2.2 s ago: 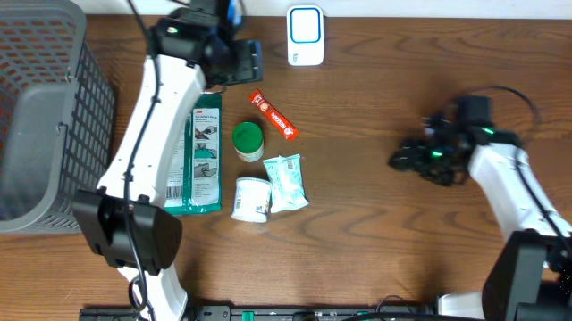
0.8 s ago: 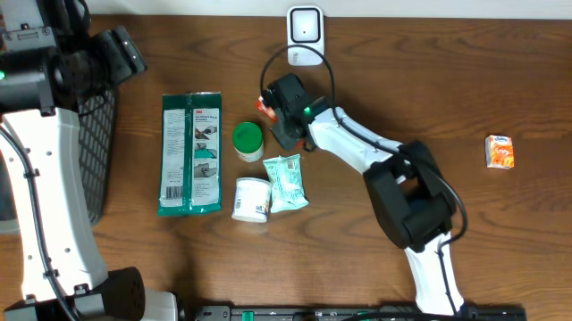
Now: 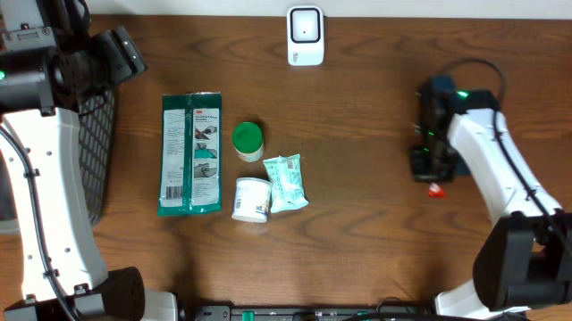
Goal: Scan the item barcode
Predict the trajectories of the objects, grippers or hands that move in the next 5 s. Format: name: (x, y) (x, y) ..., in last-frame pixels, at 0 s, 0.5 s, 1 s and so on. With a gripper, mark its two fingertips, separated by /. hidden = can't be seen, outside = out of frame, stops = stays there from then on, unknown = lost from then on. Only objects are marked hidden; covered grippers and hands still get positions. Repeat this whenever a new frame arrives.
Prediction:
red Nescafe stick sachet: (433, 169) (476, 195) (492, 203) hidden (490, 198) hidden hidden hidden hidden (490, 198) (490, 198)
mint green wipes packet: (286, 183) (286, 183) (286, 183) (286, 183) (286, 183) (300, 177) (315, 171) (326, 170) (326, 186) (333, 198) (343, 192)
white tub with blue label: (251, 200) (251, 200) (251, 200) (251, 200) (251, 200) (248, 200) (245, 200) (243, 200) (247, 200) (256, 200) (268, 200)
robot's right gripper: (433, 181)/(433, 181) (476, 182)/(490, 186) (449, 171)/(481, 182) (362, 155)/(384, 157) (300, 166)/(326, 166) (283, 186)/(303, 187) (298, 188)/(298, 188) (336, 177)/(336, 177) (337, 188)/(337, 188) (344, 199)/(344, 199) (334, 187)/(354, 172)

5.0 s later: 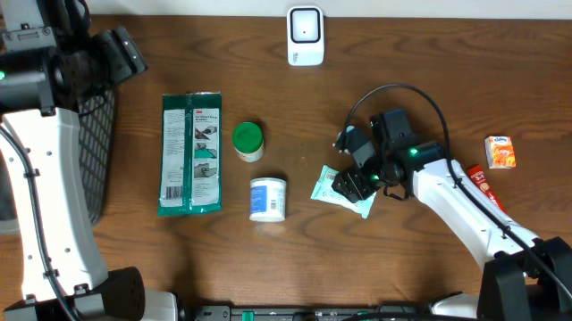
mint green wipes packet: (343, 192) (343, 192) (342, 186) (345, 187) (345, 187) (335, 188) (332, 188) (339, 189) (339, 180) stops
white tub with blue label: (268, 200) (280, 200) (289, 201) (293, 201) (293, 201) (292, 201) (273, 203) (248, 205) (234, 206) (238, 205) (248, 205)
robot's right gripper: (334, 187)/(354, 172) (351, 222)/(353, 222) (351, 198)/(366, 197) (371, 176)/(393, 182) (363, 183)/(387, 192) (343, 181)/(361, 192) (351, 192)/(351, 192) (360, 186)/(360, 186) (358, 180)/(358, 180) (362, 177)/(362, 177) (362, 177)/(362, 177)

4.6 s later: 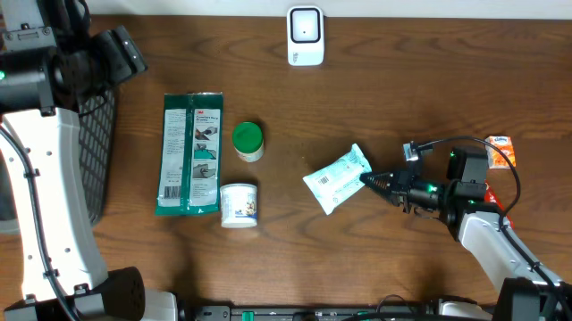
mint green wipes packet: (338, 178) (341, 176) (349, 150) (341, 89) (312, 53) (306, 33) (299, 23) (298, 27) (297, 30) (296, 31) (311, 31)
white tub with blue label: (239, 205) (250, 205) (267, 205) (283, 205) (297, 206) (310, 207) (324, 208) (341, 211) (358, 215) (376, 218) (397, 222)
robot's right gripper: (362, 178)/(362, 178) (364, 175)/(364, 175) (370, 151)/(370, 151) (350, 86)/(350, 86) (317, 52)/(317, 52) (289, 32)/(289, 32) (293, 27)/(293, 27) (288, 44)/(288, 44) (286, 45)/(286, 45) (286, 45)/(286, 45) (295, 20)/(295, 20)

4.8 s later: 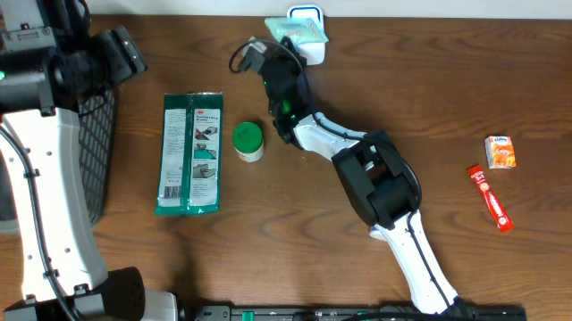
mint green wipes packet: (297, 30) (333, 32) (369, 34) (425, 120) (467, 171) (483, 168) (479, 173) (482, 170) stops
white tub with blue label: (389, 220) (409, 225) (430, 229) (449, 236) (471, 244) (495, 253) hidden hidden hidden hidden hidden
robot's right gripper: (287, 37)/(287, 37) (299, 15)/(299, 15) (396, 38)/(396, 38) (474, 128)/(474, 128) (458, 149)/(501, 165) (480, 144)/(491, 148) (460, 143)/(502, 159) (490, 139)/(509, 147) (494, 153)/(534, 179) outside outside

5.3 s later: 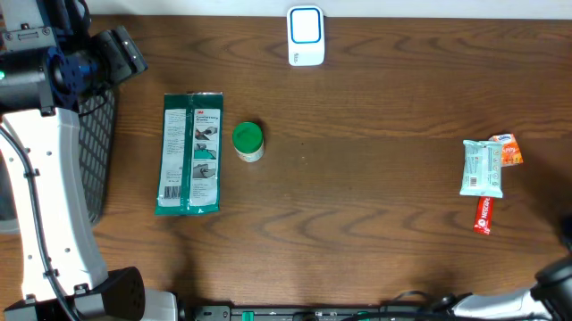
mint green wipes packet: (483, 169) (481, 169) (452, 160) (439, 160) stops
robot's right gripper: outside (502, 164)/(525, 182) (453, 143)/(477, 163) (430, 130)/(460, 149) (386, 111)/(424, 116) (274, 115)/(312, 102) (234, 143)/(270, 123) (225, 141)/(260, 118) (230, 147)/(264, 124) (243, 140)/(280, 117) (257, 126)/(264, 122)

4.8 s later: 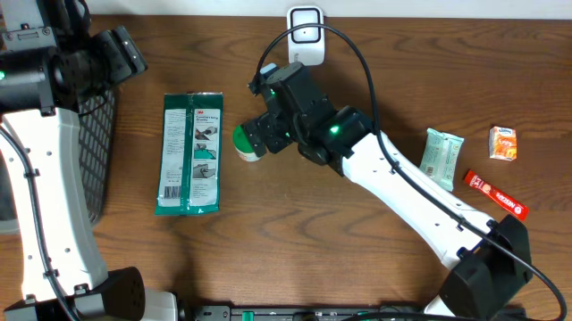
small jar with green lid: (248, 142) (248, 142) (244, 141) (240, 141) (240, 140) (242, 128) (233, 115) (239, 111) stops
robot's right gripper: (245, 131)/(282, 108) (239, 134)/(275, 110) (228, 155)/(262, 135) (229, 153)/(264, 131) (228, 158)/(257, 139) (241, 141)/(263, 128) (238, 138)/(275, 116) (229, 115)/(267, 95) (231, 118)/(263, 95) (242, 165)/(262, 143) (242, 139)/(268, 108)

